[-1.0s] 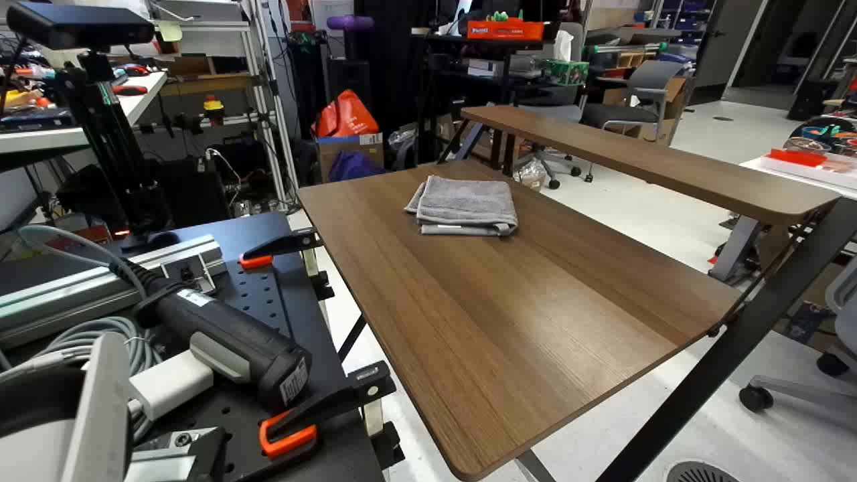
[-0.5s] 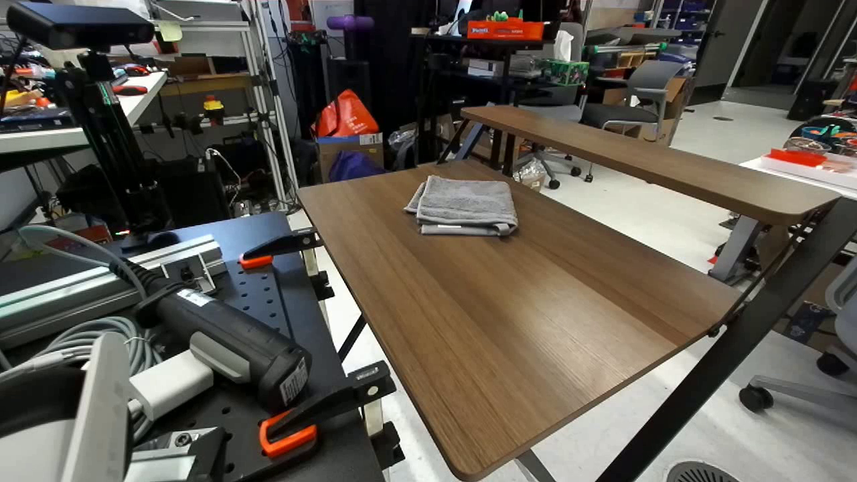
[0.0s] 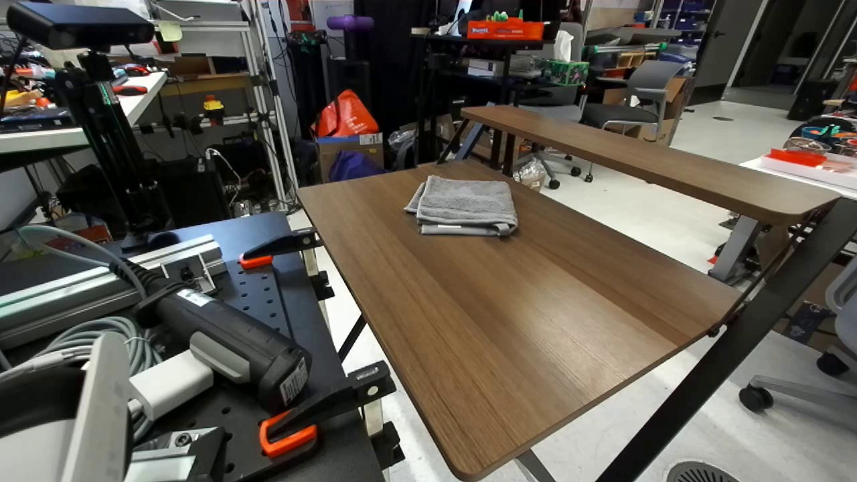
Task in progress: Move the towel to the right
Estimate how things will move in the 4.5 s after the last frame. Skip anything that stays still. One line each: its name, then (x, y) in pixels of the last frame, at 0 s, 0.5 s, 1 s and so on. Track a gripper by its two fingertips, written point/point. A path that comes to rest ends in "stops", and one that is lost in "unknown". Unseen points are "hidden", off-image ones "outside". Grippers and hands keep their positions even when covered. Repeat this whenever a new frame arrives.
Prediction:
folded gray towel: (465, 206) (465, 206) (465, 206) (465, 206) (465, 206) (465, 206) (465, 206) (465, 206) (490, 230) (522, 260)
black robot gripper: outside outside outside outside (384, 120)/(376, 112) (411, 166)/(399, 153) (444, 187)/(429, 171) (478, 208)/(459, 188) (512, 240)/(493, 213) (547, 276)/(528, 240)

